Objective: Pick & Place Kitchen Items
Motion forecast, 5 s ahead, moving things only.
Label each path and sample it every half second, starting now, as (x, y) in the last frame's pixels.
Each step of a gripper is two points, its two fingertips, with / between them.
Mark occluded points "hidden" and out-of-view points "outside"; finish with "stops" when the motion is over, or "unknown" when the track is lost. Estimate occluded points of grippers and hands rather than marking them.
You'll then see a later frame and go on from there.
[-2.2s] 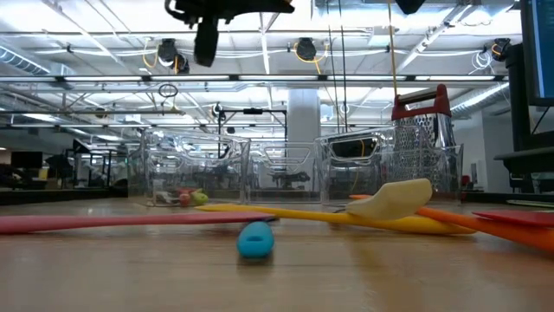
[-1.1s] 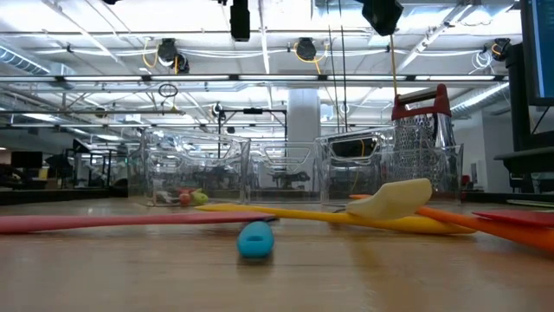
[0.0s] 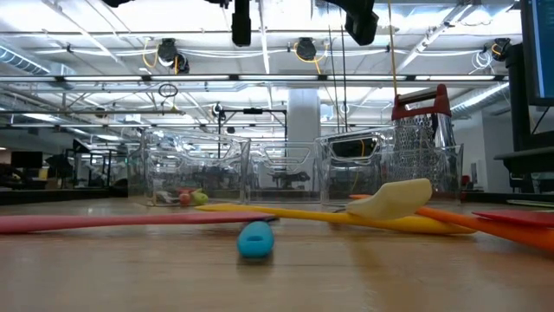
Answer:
cream-handled knife: hidden hidden (324, 1) (328, 8) (334, 17) (355, 45) (377, 72) (394, 97) (384, 96) (379, 95) (381, 110)
robot's left gripper: outside outside outside outside outside outside (269, 33)/outside (273, 60)/(287, 20) (268, 79)/(282, 44) stops
robot's right gripper: outside outside outside outside/(304, 8) (314, 25)/(315, 35) (357, 66)/(360, 72) (386, 102)/(391, 106) (384, 109)/(390, 112) (381, 116)/(384, 117) (383, 118)/(383, 117) (397, 131)/(394, 128)

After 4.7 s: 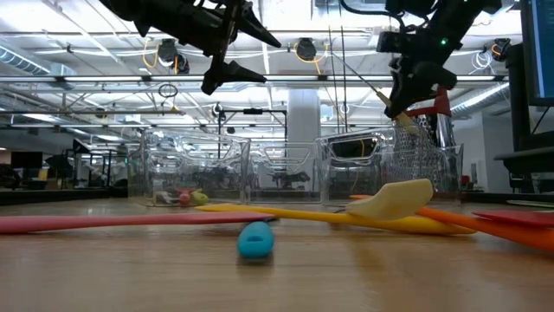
cream-handled knife: (379, 94) (382, 120) (382, 137) (382, 149) (382, 156) (383, 163) (384, 179) (389, 198) stops
robot's right gripper: (390, 123)/(389, 121) (398, 146)/(394, 144) (403, 169)/(398, 166) (406, 177)/(399, 175) (407, 185)/(399, 182) (406, 187)/(398, 184) (406, 187)/(398, 184) (408, 188)/(392, 182) (398, 163)/(382, 154) (404, 122)/(390, 111) (461, 108)/(436, 104)

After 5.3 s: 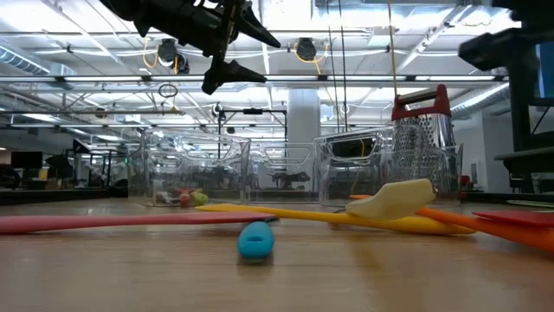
cream-handled knife: (544, 205) (544, 205) (544, 205) (544, 205) (544, 205) (547, 205) (551, 180) (510, 86) (457, 55) (396, 68) (395, 105)
robot's right gripper: outside/(528, 117) outside outside outside outside outside outside outside (467, 91)/(459, 88) (410, 89)/(405, 85) (402, 133)/(397, 130)

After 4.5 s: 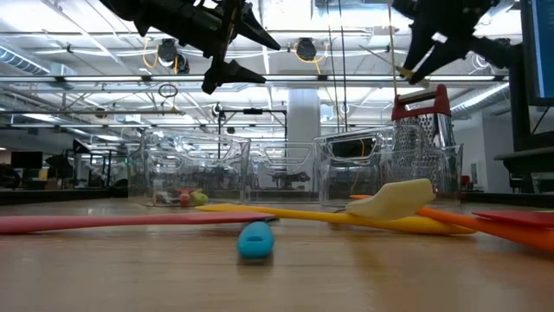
cream-handled knife: (396, 68) (395, 105) (394, 142) (397, 167) (399, 187) (398, 196) stops
robot's left gripper: (267, 81)/(280, 50) (267, 81)/(280, 50) (266, 83)/(280, 53) (265, 83)/(280, 53) (265, 83)/(280, 53) (265, 83)/(279, 54) (264, 85)/(279, 55) (265, 84)/(279, 55) (271, 66)/(283, 39) (264, 69)/(269, 36) (211, 59)/(208, 23)
robot's right gripper: (410, 89)/(405, 85) (402, 133)/(397, 130) (408, 162)/(402, 159) (416, 189)/(408, 187) (412, 194)/(404, 192) (412, 191)/(396, 185) (401, 151)/(387, 142) (405, 119)/(394, 112) (414, 106)/(411, 105) (459, 93)/(457, 93) (552, 88)/(551, 89)

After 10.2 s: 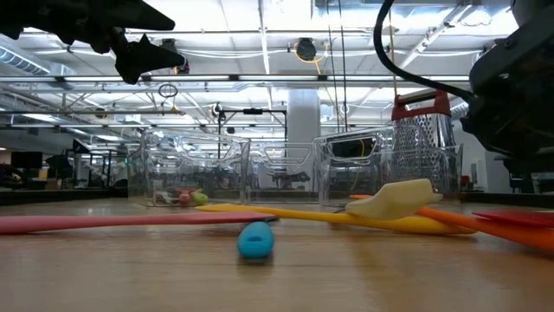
cream-handled knife: hidden (550, 210) (550, 153) (528, 97) (486, 44) (442, 26) (411, 54) (390, 76) (386, 85) (388, 118) (394, 144)
robot's right gripper: outside outside outside outside (541, 36)/(547, 51) (435, 36)/(437, 48) (411, 71)/(412, 77) (394, 103)/(394, 103) (396, 113)/(393, 111) (403, 144)/(399, 142) (414, 168)/(409, 166)

